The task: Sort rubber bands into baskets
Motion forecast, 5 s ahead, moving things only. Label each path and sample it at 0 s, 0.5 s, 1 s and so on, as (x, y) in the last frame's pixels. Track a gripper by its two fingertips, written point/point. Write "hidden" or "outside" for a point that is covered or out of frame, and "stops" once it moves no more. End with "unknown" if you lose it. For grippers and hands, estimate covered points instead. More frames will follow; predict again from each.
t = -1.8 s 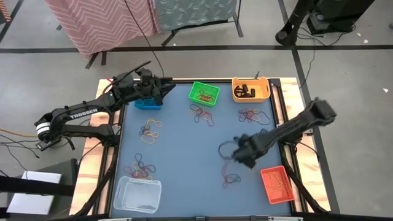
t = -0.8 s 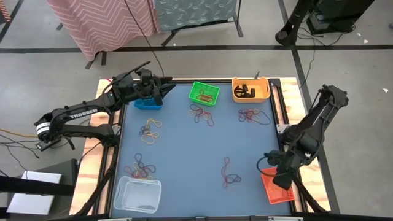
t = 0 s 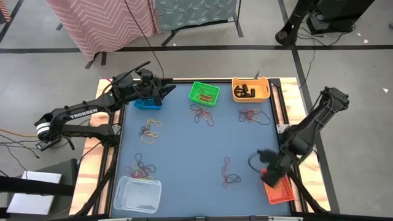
yellow rubber band: (254, 114) hidden hidden hidden hidden hidden (253, 151) (267, 180) hidden (274, 181) (274, 181)
robot's left gripper: (173, 80)/(176, 85) (173, 80)/(175, 85) (173, 80)/(175, 85) (173, 80)/(175, 85) (173, 80)/(175, 85) (172, 79)/(175, 84) (172, 79)/(175, 84) (172, 77)/(175, 83) (172, 77)/(175, 82) (172, 77)/(175, 82) (175, 109)/(177, 117)
robot's right gripper: (270, 183)/(276, 175) (258, 116)/(268, 117) (257, 118)/(265, 121) (257, 120)/(261, 120) (263, 115)/(263, 115) (261, 100)/(261, 100) (255, 145)/(255, 145) (279, 179)/(279, 179) (283, 186)/(284, 185) (266, 187)/(272, 183) (228, 138)/(233, 133)

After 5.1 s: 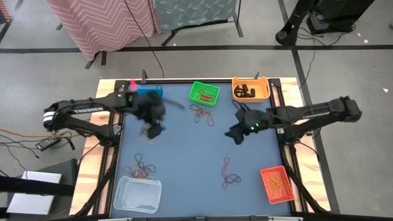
yellow rubber band: (150, 137) hidden hidden hidden (179, 134) (198, 139) (216, 146) (227, 155) (238, 164) (243, 170) (239, 171)
robot's left gripper: (163, 120)/(165, 129) (148, 138)/(153, 146) (150, 139)/(154, 147) (155, 145)/(155, 145) (174, 133)/(174, 133) (196, 133)/(196, 133) (225, 147)/(225, 147) (248, 157)/(248, 157) (256, 161)/(256, 161) (245, 161)/(245, 161) (246, 155)/(246, 155)
robot's right gripper: (225, 135)/(230, 130) (221, 133)/(226, 128) (219, 137)/(224, 132) (219, 137)/(223, 131) (215, 130)/(217, 125) (232, 103)/(231, 98) (241, 101)/(238, 97) (242, 92)/(240, 90) (240, 101)/(238, 99) (257, 138)/(258, 138) (274, 178)/(274, 178)

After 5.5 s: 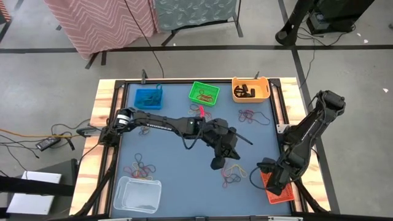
red-orange plastic basket: (278, 184) (278, 184) (278, 184) (278, 184) (278, 184) (278, 184) (278, 185) (273, 186) (265, 187) (259, 186) (259, 182)
yellow rubber band: (235, 171) hidden hidden hidden hidden (241, 165) (262, 176) hidden hidden hidden hidden
robot's left gripper: (239, 159)/(239, 159) (214, 160)/(214, 160) (201, 153)/(201, 153) (202, 149)/(202, 149) (202, 148)/(202, 148) (203, 142)/(203, 142) (203, 138)/(203, 138) stops
robot's right gripper: (276, 181)/(276, 181) (254, 178)/(254, 178) (242, 177)/(243, 176) (237, 172)/(239, 164) (239, 167)/(241, 163) (248, 159)/(248, 159) (283, 182)/(283, 182) (277, 182)/(277, 182) (266, 187)/(266, 186) (253, 177)/(253, 177) (256, 165)/(256, 165)

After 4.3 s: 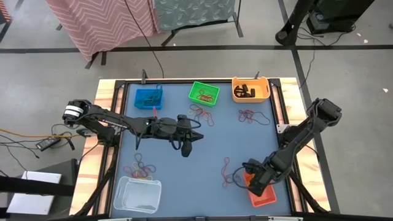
red-orange plastic basket: (260, 188) (259, 184) (258, 179) stops
yellow rubber band: hidden hidden hidden hidden (154, 124) (154, 124) (154, 124) (154, 124) (153, 124) (177, 120) (208, 135)
robot's left gripper: (203, 137)/(203, 137) (203, 137)/(203, 137) (203, 138)/(203, 138) (193, 137)/(193, 137) (178, 124)/(179, 127) (159, 119)/(164, 127) (159, 125)/(164, 131) (160, 120)/(164, 126) (157, 125)/(161, 130) (180, 123)/(180, 123) (213, 130)/(213, 130)
robot's right gripper: (258, 182)/(258, 182) (254, 168)/(254, 168) (255, 166)/(255, 166) (254, 174)/(257, 171) (235, 183)/(237, 177) (223, 168)/(226, 162) (221, 165)/(224, 159) (220, 165)/(223, 160) (220, 165)/(223, 160) (219, 168)/(218, 161) (244, 147)/(236, 139)

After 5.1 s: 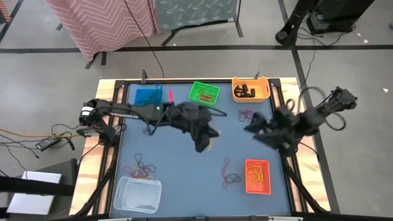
yellow rubber band: (212, 141) (242, 163) (253, 173) (257, 176) stops
robot's left gripper: (218, 134)/(218, 134) (245, 158)/(245, 158) (267, 166)/(267, 166) (261, 173)/(261, 175) (254, 171)/(253, 182) (236, 154)/(234, 165) (211, 158)/(209, 168) (157, 152)/(161, 159) (132, 158)/(138, 164) (130, 160)/(136, 166) (133, 161)/(134, 161)
robot's right gripper: (253, 138)/(244, 130) (264, 108)/(259, 100) (261, 108)/(257, 100) (260, 108)/(256, 100) (260, 108)/(256, 100) (260, 108)/(257, 100) (258, 111)/(255, 102) (254, 115)/(252, 105) (253, 116)/(251, 107) stops

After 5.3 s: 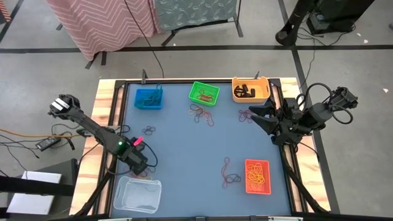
yellow rubber band: (142, 173) hidden hidden (234, 181) (259, 178) (257, 175) stops
robot's left gripper: (134, 160)/(134, 160) (129, 151)/(129, 151) (178, 156)/(178, 156) (237, 172)/(237, 172) (263, 172)/(263, 172) (259, 163)/(260, 167) (253, 157)/(254, 165) (229, 135)/(230, 144) (198, 125)/(203, 129) (188, 110)/(191, 115) (191, 113)/(193, 118)
robot's right gripper: (251, 117)/(249, 108) (252, 120)/(249, 110) (253, 123)/(249, 113) (254, 120)/(250, 111) (255, 119)/(251, 110) (256, 118)/(252, 109) (256, 118)/(252, 109) (256, 119)/(252, 109) (252, 121)/(249, 111) (246, 107)/(246, 100) (239, 103)/(241, 98)

